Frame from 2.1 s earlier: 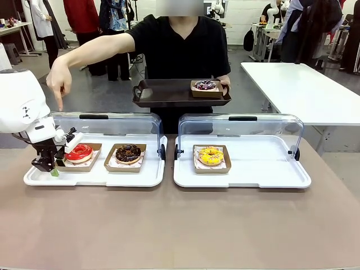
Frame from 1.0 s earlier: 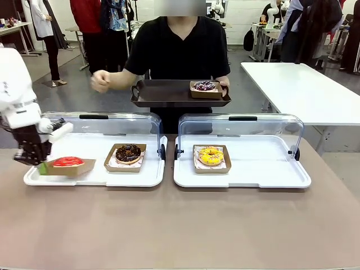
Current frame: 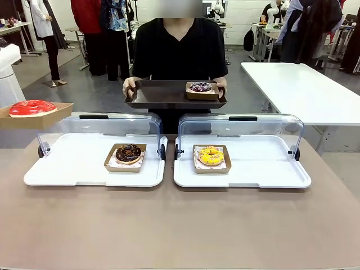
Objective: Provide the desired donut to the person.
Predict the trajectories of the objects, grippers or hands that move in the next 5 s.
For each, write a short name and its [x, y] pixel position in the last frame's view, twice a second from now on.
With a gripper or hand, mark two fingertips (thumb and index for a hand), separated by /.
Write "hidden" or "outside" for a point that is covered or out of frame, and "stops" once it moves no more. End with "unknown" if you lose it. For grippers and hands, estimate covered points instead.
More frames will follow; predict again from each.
red glazed donut in paper box: [32, 114] [32, 115] [33, 115] [51, 108] [83, 96] [114, 85] [127, 89] [134, 98] [138, 102] stops
dark brown serving tray: [175, 94] [173, 95] [169, 104] [167, 110] [166, 110] [166, 110] [165, 110] [164, 109] [163, 108] stops
purple sprinkled donut in paper box: [202, 90] [202, 91] [202, 99] [202, 105] [201, 105] [201, 105] [200, 105] [199, 104] [198, 103] stops
human hand on the left: [134, 87]/[129, 94] [129, 87]/[124, 95] [121, 93]/[115, 101] [117, 97]/[111, 105] [116, 98]/[111, 106] [115, 99]/[111, 107] [114, 99]/[110, 107] [112, 99]/[108, 108] [111, 99]/[107, 107] [110, 98]/[106, 107] [110, 95]/[106, 105]
human hand on the right: [217, 84]/[220, 95] [219, 85]/[223, 96] [224, 92]/[225, 107] [227, 97]/[226, 113] [227, 97]/[226, 113] [227, 97]/[226, 113] [226, 97]/[225, 112] [224, 96]/[223, 111] [223, 94]/[222, 110] [222, 93]/[221, 109] [221, 92]/[220, 107]
robot's left gripper: outside outside outside outside [17, 103]/[17, 102] [88, 90]/[88, 90] [120, 101]/[120, 101] [119, 113]/[125, 105] [120, 112]/[127, 101] [119, 110]/[129, 94] [116, 110]/[128, 94]

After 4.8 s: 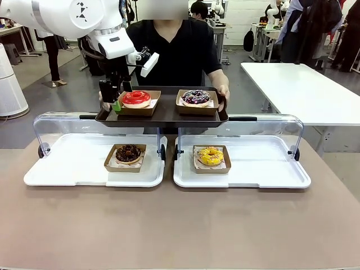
red glazed donut in paper box: [137, 102] [138, 100] [156, 89] [189, 81] [229, 81] [249, 82] [270, 83] [283, 86] [300, 94] [306, 97] [310, 98]
dark brown serving tray: [162, 107] [164, 105] [181, 93] [211, 84] [245, 82] [257, 81] [268, 81] [279, 84] [295, 91] [301, 94] [304, 95]
purple sprinkled donut in paper box: [197, 101] [197, 99] [210, 88] [232, 78] [254, 74] [257, 73] [260, 73] [268, 76] [285, 82] [290, 85] [293, 86]
human hand on the left: [110, 98]/[106, 107] [111, 90]/[106, 101] [132, 82]/[128, 92] [163, 78]/[165, 87] [207, 80]/[214, 89] [238, 84]/[242, 91] [268, 88]/[271, 93] [286, 93]/[288, 97] [305, 101]/[305, 107] [312, 104]/[312, 110] [315, 105]/[316, 110]
human hand on the right: [221, 93]/[220, 109] [221, 91]/[220, 105] [228, 82]/[231, 94] [240, 72]/[249, 81] [246, 67]/[260, 68] [244, 67]/[256, 67] [241, 66]/[253, 67] [249, 69]/[260, 69] [266, 76]/[277, 76] [272, 78]/[283, 78] [275, 80]/[286, 80]
robot's left gripper: [117, 110]/[129, 94] [85, 104]/[102, 86] outside/[13, 123] outside/[15, 131] outside/[15, 131] outside/[24, 115] outside/[1, 111] outside outside stops

